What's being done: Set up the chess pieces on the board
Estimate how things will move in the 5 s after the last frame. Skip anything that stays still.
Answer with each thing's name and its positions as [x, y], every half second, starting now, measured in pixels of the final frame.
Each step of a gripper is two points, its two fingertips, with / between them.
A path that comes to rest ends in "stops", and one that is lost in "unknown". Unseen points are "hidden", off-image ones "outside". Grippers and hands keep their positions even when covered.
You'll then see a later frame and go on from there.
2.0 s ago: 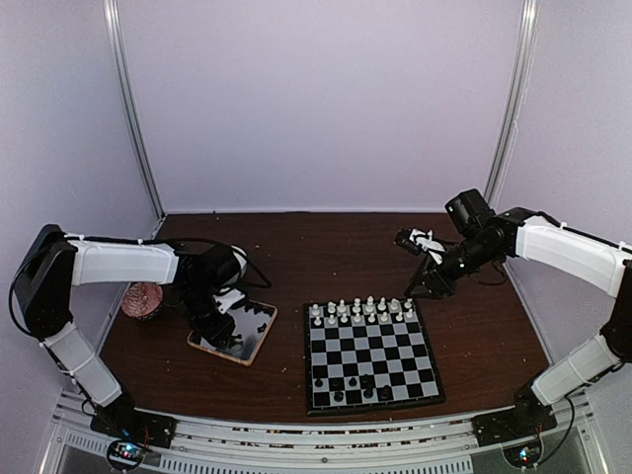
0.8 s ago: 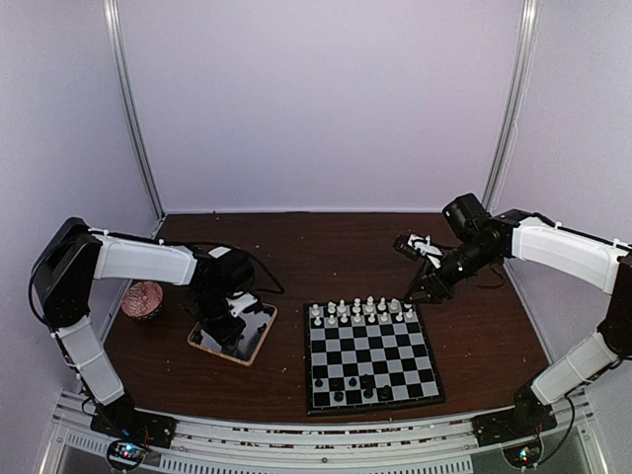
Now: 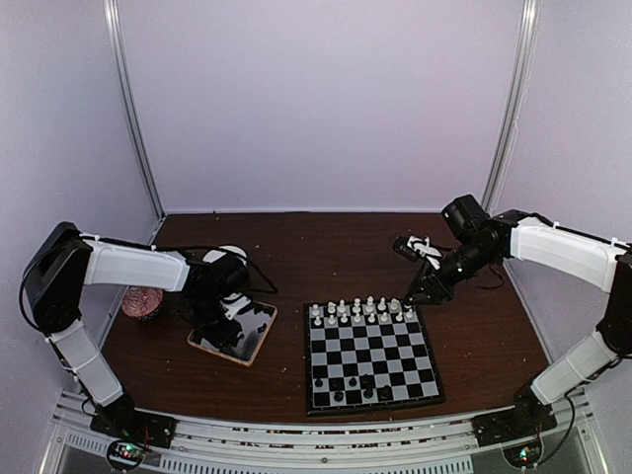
black chess piece: [235, 342] [227, 331] [310, 296] [339, 294] [339, 299] [348, 300] [387, 301] [422, 349] [425, 376] [427, 384] [428, 387]
black chess piece: [236, 338] [224, 333] [304, 303] [333, 305] [335, 308] [339, 310] [336, 309] [327, 302] [323, 296] [318, 293] [317, 292]
robot's left gripper: [224, 344]/[227, 347] [230, 328]/[232, 329] [300, 312]/[301, 313] [332, 313]/[333, 314] [334, 316]/[335, 317] [335, 318]/[337, 319] [333, 317]/[334, 318] [324, 308]/[325, 309] [319, 302]/[321, 304] [315, 299]/[316, 300] [315, 299]/[316, 300]
robot's right gripper: [405, 302]/[409, 292] [401, 297]/[405, 288] [359, 291]/[362, 287] [345, 298]/[348, 296] [341, 293]/[343, 292] [339, 293]/[340, 293] [393, 299]/[394, 297] [422, 348]/[421, 344] [423, 379]/[422, 375] [425, 387]/[424, 383] [426, 389]/[424, 385]

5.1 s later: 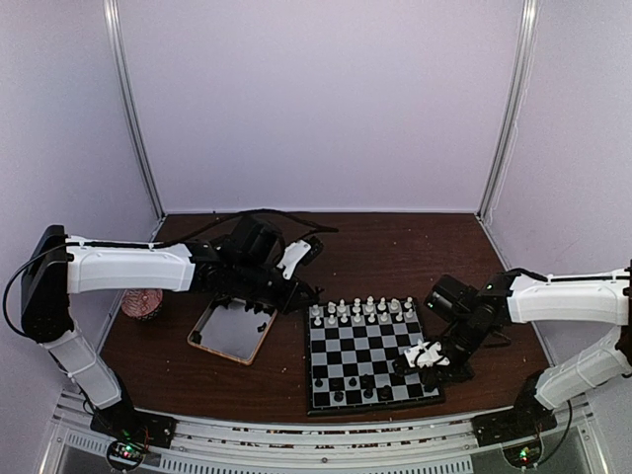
black chess piece: [317, 292] [317, 292] [326, 303] [339, 319] [339, 327] [332, 325] [327, 310] [325, 296] [347, 281] [355, 282] [356, 284]
robot's left gripper: [315, 299]/[316, 300] [315, 299]/[316, 300] [323, 310]/[325, 311] [339, 328]/[340, 328] [339, 337]/[339, 337] [340, 338]/[340, 338] [337, 340]/[338, 340] [315, 283]/[324, 295] [339, 256]/[348, 270] [350, 266]/[355, 280] [352, 279]/[354, 288]
robot's right gripper: [426, 389]/[425, 385] [427, 391]/[423, 383] [413, 346]/[409, 332] [375, 311]/[370, 292] [360, 336]/[350, 315] [348, 338]/[339, 320] [347, 332]/[343, 324] [359, 296]/[359, 289] [356, 290]/[356, 284] stops

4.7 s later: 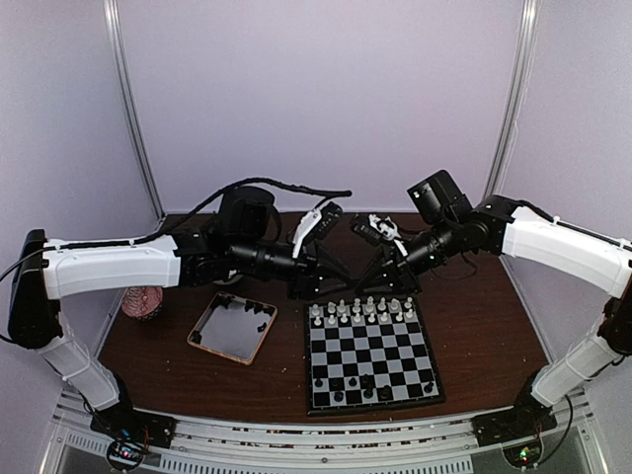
black chess piece: [355, 283] [356, 284] [357, 286] [357, 286] [357, 286] [355, 286] [360, 328] [358, 361] [353, 387] [352, 396] [353, 396]
robot's left gripper: [350, 273]/[354, 285] [353, 284]/[356, 291] [354, 282]/[357, 290] [356, 279]/[359, 286] [357, 281]/[359, 286] [356, 276]/[357, 279] [346, 317]/[346, 320] [354, 385]/[354, 388] [352, 388]/[351, 392] stops
robot's right gripper: [357, 291]/[357, 286] [357, 291]/[357, 286] [358, 291]/[357, 285] [357, 292]/[357, 287] [357, 292]/[357, 287] [376, 294]/[375, 280] [422, 315]/[424, 301] [424, 299]/[429, 287] stops

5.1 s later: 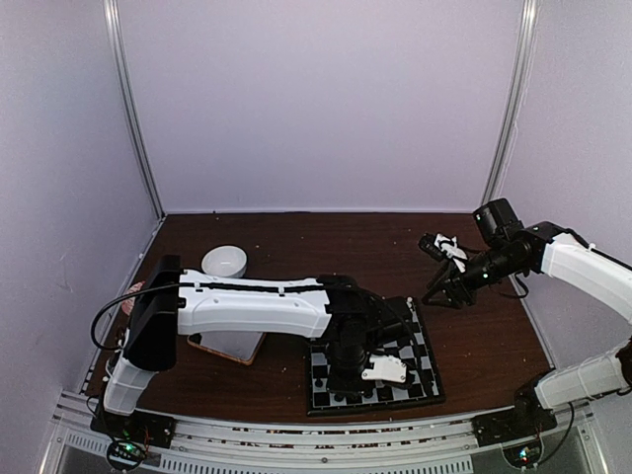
robot's left gripper: [353, 391]/[352, 396] [353, 393]/[352, 397] [353, 390]/[351, 401] [352, 354]/[351, 369] [251, 273]/[263, 286] [233, 282]/[246, 288] [220, 292]/[233, 298] [219, 297]/[229, 301] [222, 297]/[230, 301] [222, 303]/[230, 306] [224, 302]/[230, 305]
robot's right gripper: [424, 301]/[428, 288] [424, 301]/[428, 288] [424, 302]/[428, 289] [425, 302]/[429, 289] [431, 240]/[450, 216] [423, 272]/[437, 253] [421, 272]/[433, 255] stops

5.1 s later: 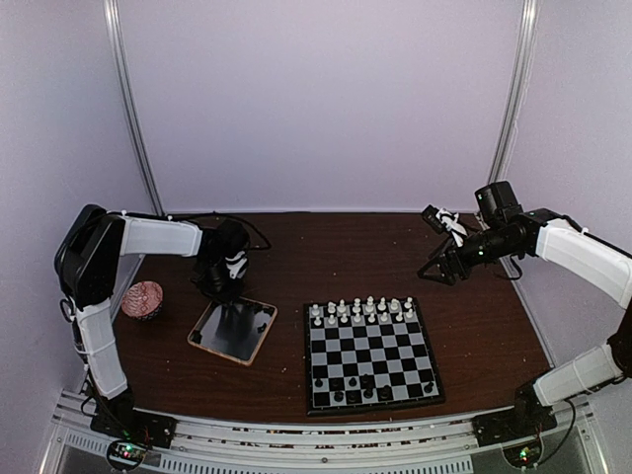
black chess piece: [226, 301] [227, 301] [229, 300] [240, 317] [302, 311] [329, 309] [332, 308] [332, 306] [344, 305] [321, 363] [319, 379]
robot's left gripper: [224, 302]/[230, 305] [226, 303]/[233, 305] [229, 302]/[234, 304] [239, 316]/[243, 318] [301, 316]/[305, 319] [330, 309]/[333, 313] [331, 311]/[334, 315] [325, 308]/[334, 316] [282, 283]/[293, 294] [217, 229]/[237, 236] [212, 232]/[231, 237]
robot's right gripper: [419, 274]/[430, 258] [419, 275]/[429, 259] [419, 275]/[428, 260] [411, 273]/[420, 260] [346, 302]/[352, 296] [335, 306]/[341, 305] [333, 306]/[335, 306] [336, 303]/[337, 303] [347, 300]/[348, 299] [321, 357]/[321, 353] [321, 391]/[320, 387]

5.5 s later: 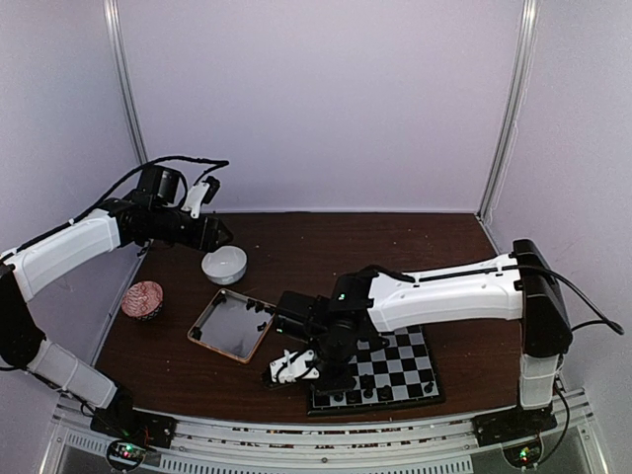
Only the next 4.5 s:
robot's left gripper: [214, 233]/[232, 238] [215, 234]/[232, 239] [216, 235]/[233, 239] [217, 235]/[234, 239] [213, 242]/[230, 245] [221, 294]/[238, 300] [249, 314]/[261, 323] [231, 291]/[245, 295] [219, 291]/[236, 295] [216, 300]/[234, 304]
robot's right gripper: [319, 393]/[318, 389] [321, 399]/[320, 395] [321, 401]/[320, 396] [319, 402]/[317, 394] [321, 367]/[318, 352] [390, 306]/[393, 296] [389, 299]/[391, 290] stops

